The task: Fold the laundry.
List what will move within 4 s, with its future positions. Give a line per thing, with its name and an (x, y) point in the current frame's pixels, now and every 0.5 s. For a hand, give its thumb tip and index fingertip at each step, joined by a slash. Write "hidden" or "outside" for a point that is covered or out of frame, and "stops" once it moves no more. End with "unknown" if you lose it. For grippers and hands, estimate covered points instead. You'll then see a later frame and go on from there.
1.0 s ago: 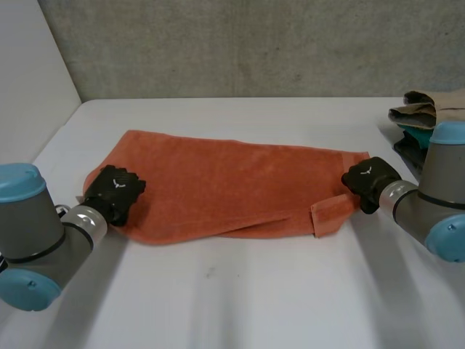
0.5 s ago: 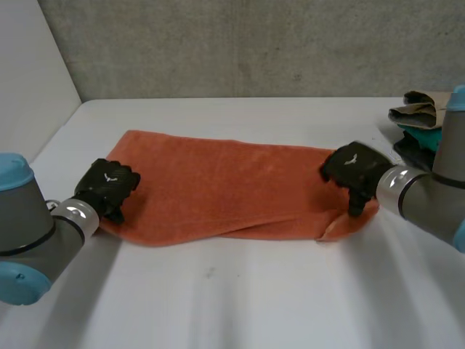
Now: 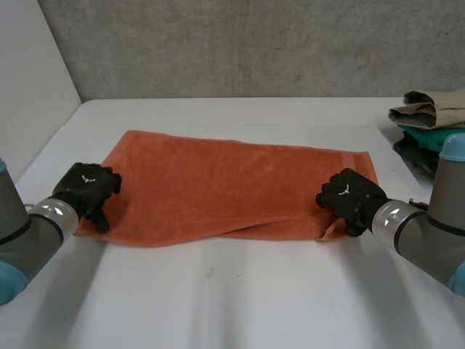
orange towel: (225, 190) (226, 190) (229, 186) (230, 183) (230, 184) (230, 184) (239, 179) (244, 167) (246, 159)
left black-gloved robot hand: (104, 228)/(117, 191) (92, 238)/(103, 198) (96, 243)/(109, 205) (94, 224)/(105, 192) (94, 240)/(108, 205) (97, 222)/(105, 200) (82, 191)/(89, 176) (77, 149)/(84, 137) (76, 121)/(83, 111)
right black-gloved robot hand: (352, 232)/(323, 205) (341, 241)/(314, 215) (389, 183)/(381, 168) (404, 172)/(399, 159) (398, 179)/(392, 166) (389, 188)/(382, 174) (402, 177)/(398, 164) (413, 136)/(408, 123) (419, 108)/(412, 94)

